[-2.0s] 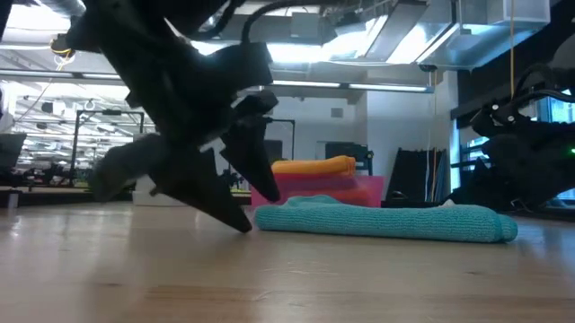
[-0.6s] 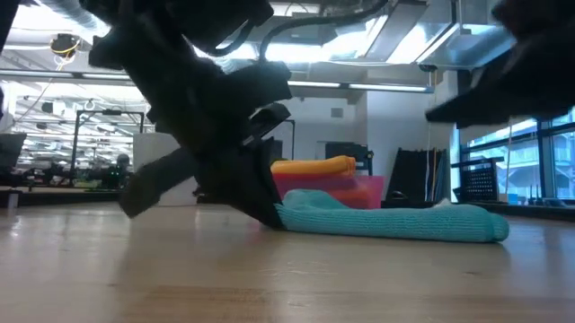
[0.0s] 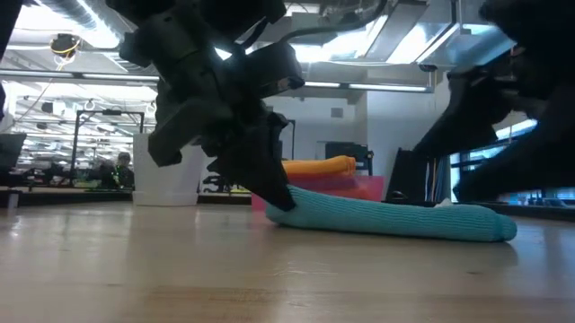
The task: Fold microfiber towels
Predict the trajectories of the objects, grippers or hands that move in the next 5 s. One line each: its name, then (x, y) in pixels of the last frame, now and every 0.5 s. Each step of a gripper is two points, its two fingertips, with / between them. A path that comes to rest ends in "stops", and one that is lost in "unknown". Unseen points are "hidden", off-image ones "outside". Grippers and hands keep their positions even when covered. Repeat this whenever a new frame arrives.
teal microfiber towel: (386, 215) (370, 195) (368, 196) (367, 188) (349, 120) (341, 117) (331, 117) (316, 112) (315, 135) (314, 146) (313, 154)
robot's left gripper: (289, 207)/(289, 207) (298, 160)/(298, 160) (291, 163)/(291, 163) (282, 159)/(282, 159) (284, 79)/(284, 79) (280, 79)/(280, 79) (279, 83)/(279, 83) (275, 82)/(275, 82) (277, 110)/(277, 110) (276, 131)/(276, 131) (279, 138)/(278, 141)
robot's right gripper: (459, 186)/(413, 157) (472, 246)/(437, 199) (485, 237)/(463, 208) (474, 214)/(473, 213) (423, 80)/(423, 79) (400, 73)/(400, 72) (390, 82)/(390, 82) (356, 87)/(356, 86) (354, 112)/(354, 112) (356, 130)/(356, 130) (355, 156)/(354, 154)

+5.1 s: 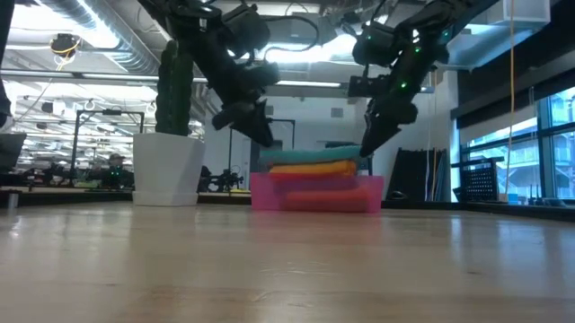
robot's left gripper: (272, 141)/(270, 145) (259, 49)/(259, 52) outside outside (137, 19)/(136, 19) (125, 31)/(125, 31) stops
robot's right gripper: (360, 156)/(359, 155) (379, 82)/(377, 87) outside (468, 27)/(466, 29) (456, 54)/(456, 55) (454, 82)/(454, 82) (449, 88)/(447, 88) stops

